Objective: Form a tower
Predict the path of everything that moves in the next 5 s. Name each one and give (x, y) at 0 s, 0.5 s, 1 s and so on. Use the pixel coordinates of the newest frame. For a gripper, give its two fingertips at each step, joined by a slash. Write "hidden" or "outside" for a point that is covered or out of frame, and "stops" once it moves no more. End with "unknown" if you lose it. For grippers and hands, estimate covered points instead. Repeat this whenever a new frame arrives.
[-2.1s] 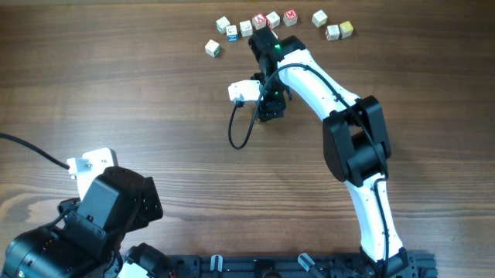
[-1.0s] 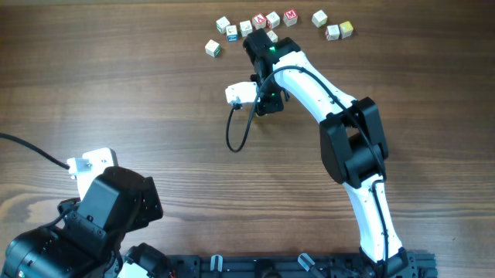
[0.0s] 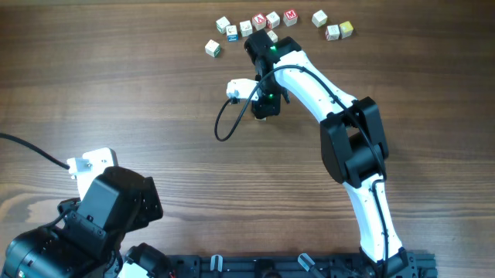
robot's right gripper: (259, 116)/(259, 108) (260, 117)/(260, 101) (260, 117)/(260, 99) (258, 122)/(260, 92) (259, 122)/(260, 92) (260, 113)/(261, 96) (260, 115)/(260, 94) (259, 120)/(259, 89) (229, 65)/(250, 33) (243, 12)/(280, 24) (252, 66)/(288, 81)

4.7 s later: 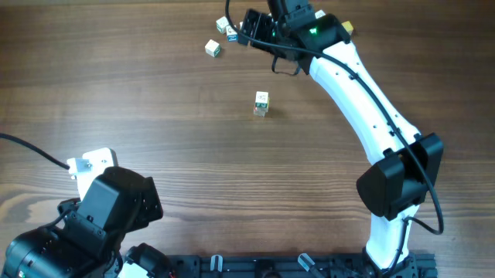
robot's right gripper: (246, 37)/(282, 50) (237, 82)/(273, 96) (248, 91)/(281, 105) (245, 99)/(277, 110) (249, 108)/(271, 114) (253, 110)/(268, 113) (257, 112)/(267, 115) stops

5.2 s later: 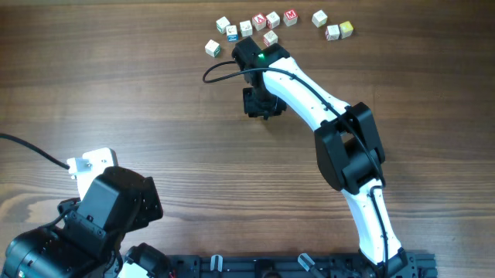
robot's right gripper: (258, 115)/(269, 114) (256, 116)/(275, 114) (248, 111)/(277, 108) (254, 112)/(278, 110) (256, 105)/(274, 104) (259, 102)/(272, 101) stops

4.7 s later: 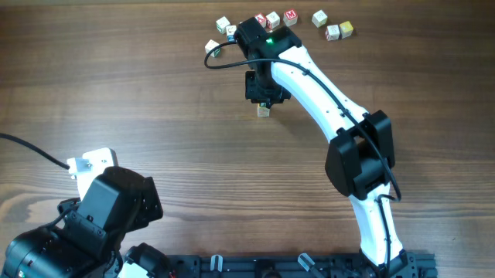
robot's right gripper: (261, 100)/(271, 100) (261, 99)/(270, 99) (260, 99)/(272, 99) (258, 99)/(273, 99) (255, 101)/(279, 101) (255, 106)/(277, 107) (258, 111)/(274, 111) stops

